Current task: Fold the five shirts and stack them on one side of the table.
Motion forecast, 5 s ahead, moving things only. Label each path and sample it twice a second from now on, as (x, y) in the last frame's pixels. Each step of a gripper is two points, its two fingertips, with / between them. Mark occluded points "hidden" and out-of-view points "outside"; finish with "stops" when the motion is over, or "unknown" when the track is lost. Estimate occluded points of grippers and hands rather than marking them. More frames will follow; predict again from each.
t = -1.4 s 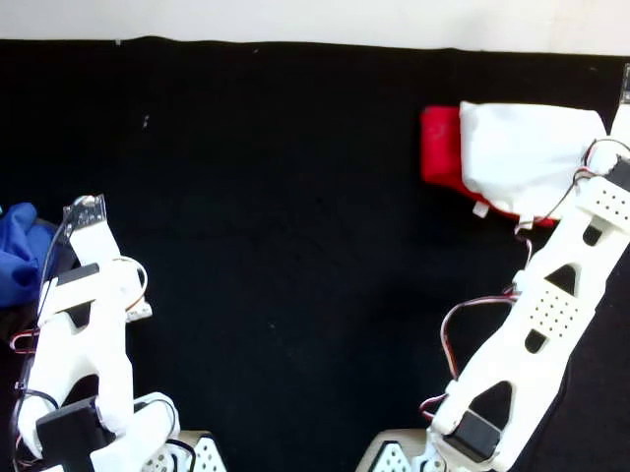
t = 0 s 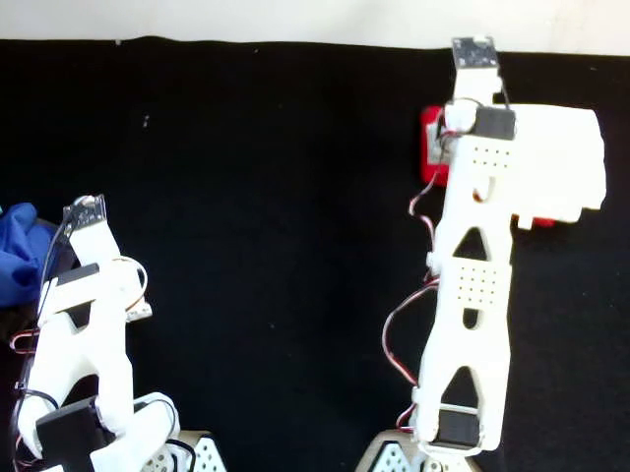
folded white shirt: (533, 160) (535, 161) (533, 161) (533, 162) (535, 163) (536, 164) (531, 162) (526, 160) (516, 157) stops
right gripper: (450, 151)/(478, 148) (461, 151)/(490, 148) (471, 150)/(495, 148) (473, 153)/(490, 152) (470, 158)/(483, 157) (468, 161)/(477, 160) (469, 153)/(478, 152) (468, 147)/(477, 146) (457, 149)/(465, 148) (452, 149)/(467, 146) (465, 129)/(489, 126)

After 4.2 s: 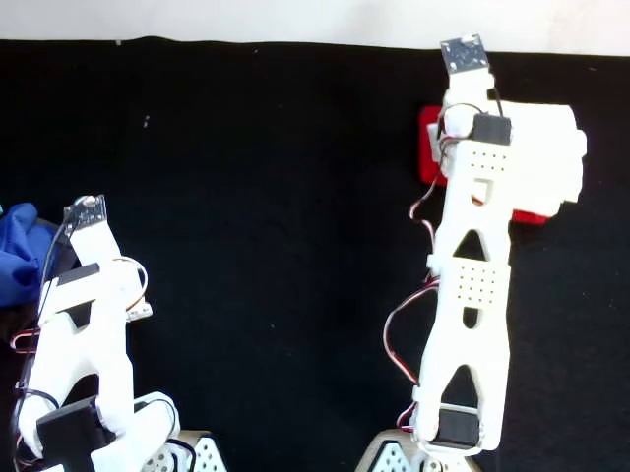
blue shirt with white print: (18, 256) (18, 256) (18, 256) (18, 256) (18, 256) (18, 256) (60, 235) (113, 210) (167, 185) (180, 214) (182, 248)
left gripper: (106, 269)/(118, 265) (106, 269)/(118, 265) (106, 269)/(118, 265) (106, 269)/(118, 265) (83, 254)/(98, 248) outside outside outside (115, 75)/(125, 73) (110, 132)/(119, 130) (89, 201)/(107, 201)
right gripper: (452, 150)/(461, 148) (452, 147)/(471, 144) (474, 116)/(500, 114) (527, 110)/(556, 114) (433, 237)/(455, 234) (408, 316)/(424, 311) (406, 328)/(421, 323) stops

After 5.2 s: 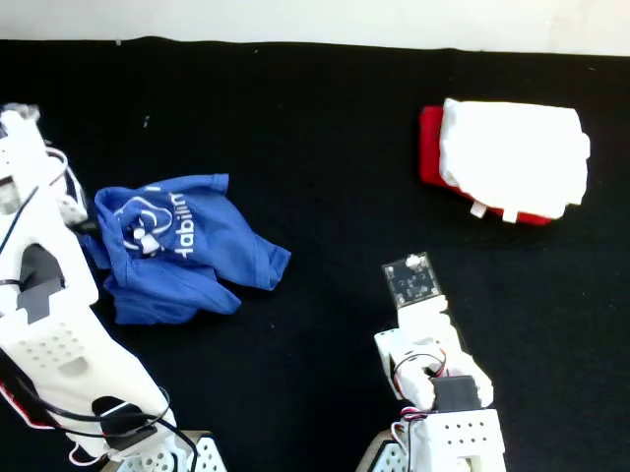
blue shirt with white print: (180, 249) (180, 249) (178, 246) (175, 242) (171, 237) (141, 236) (123, 236) (131, 238) (185, 211) (263, 156) (293, 157)
left gripper: (57, 226)/(97, 228) (147, 189)/(187, 192) (171, 166)/(203, 169) (150, 152)/(170, 154) (129, 139)/(137, 139) outside outside outside (27, 173)/(35, 170) (61, 113)/(70, 108) (66, 129)/(85, 128)
right gripper: (406, 324)/(421, 320) (406, 324)/(421, 320) (405, 320)/(424, 314) (404, 314)/(427, 306) (404, 307)/(431, 297) (268, 290)/(303, 260) (185, 282)/(219, 243) (206, 261)/(225, 238) (302, 165)/(310, 159) (424, 45)/(435, 43) (455, 31)/(468, 29)

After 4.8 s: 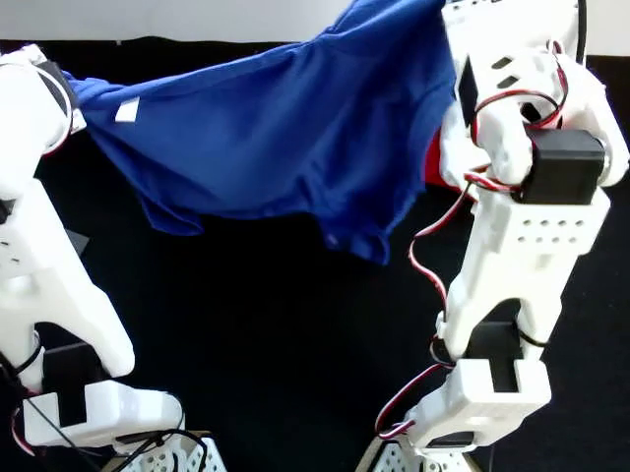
blue shirt with white print: (285, 136) (305, 189) (300, 207) (295, 223) (292, 237) (292, 242) (292, 243) (293, 232) (301, 201) (326, 170) (334, 183)
left gripper: (59, 86)/(68, 80) (76, 195)/(111, 200) (86, 203)/(127, 205) (110, 221)/(154, 223) (169, 279)/(205, 291) (180, 304)/(214, 316) (192, 318)/(209, 323) (178, 267)/(186, 269) (141, 179)/(150, 179) (79, 144)/(94, 144) (25, 142)/(47, 145)
right gripper: (469, 3)/(482, 2) (435, 73)/(446, 70) (427, 104)/(437, 100) (428, 130)/(438, 126) (432, 169)/(442, 165) (430, 183)/(440, 179) (430, 184)/(440, 180) (438, 170)/(448, 167) (468, 132)/(480, 130) (551, 80)/(571, 81) (598, 83)/(622, 86)

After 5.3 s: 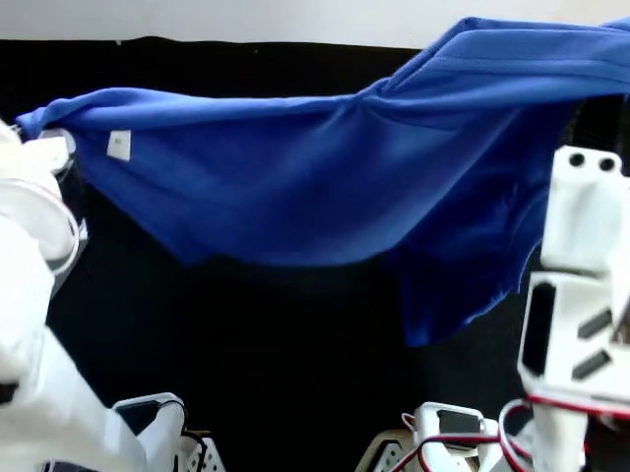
blue shirt with white print: (340, 169) (337, 221) (335, 272) (307, 218) (293, 193) (299, 212) (303, 225) (305, 236) (308, 245) (311, 247) (313, 248)
left gripper: (19, 128)/(41, 130) (9, 166)/(26, 166) (0, 204)/(11, 202) (65, 130)/(75, 128) (110, 101)/(120, 99) (127, 140)/(136, 138) (137, 192)/(145, 191) (144, 247)/(152, 248) (152, 293)/(160, 295) (154, 301)/(162, 303) (162, 314)/(170, 316)
right gripper: (608, 69)/(628, 73) (610, 150)/(628, 154) (612, 231)/(628, 236) (510, 99)/(524, 100) (436, 38)/(448, 36) (407, 83)/(417, 81) (415, 135)/(425, 132) (433, 188)/(442, 186) (445, 251)/(453, 249) (445, 284)/(454, 282) (446, 295)/(455, 293)

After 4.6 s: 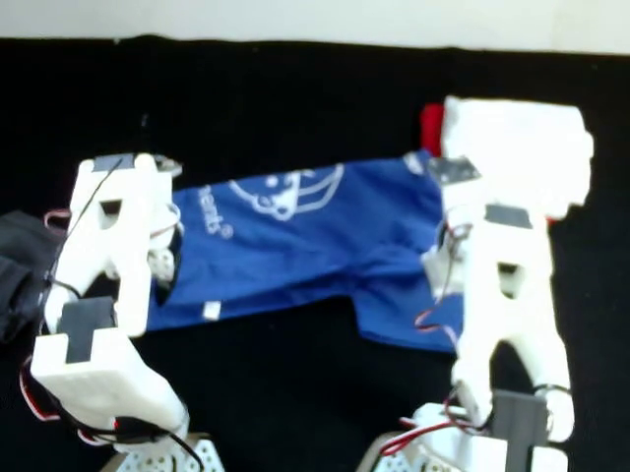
blue shirt with white print: (311, 247) (313, 249) (313, 249) (310, 250) (302, 247) (282, 242) (267, 237) stops
left gripper: (155, 302)/(162, 304) (164, 317)/(171, 319) (162, 317)/(171, 321) (122, 259)/(157, 265) (118, 233)/(153, 238) (122, 220)/(153, 225) (96, 213)/(125, 215) (85, 228)/(113, 228) (110, 271)/(129, 268) (106, 262)/(124, 256) (106, 261)/(124, 255)
right gripper: (445, 288)/(454, 286) (446, 297)/(455, 295) (443, 300)/(463, 297) (443, 292)/(472, 287) (419, 235)/(451, 227) (383, 218)/(411, 206) (376, 193)/(404, 181) (381, 191)/(408, 180) (376, 208)/(403, 196) (347, 261)/(373, 245) (318, 302)/(344, 283)

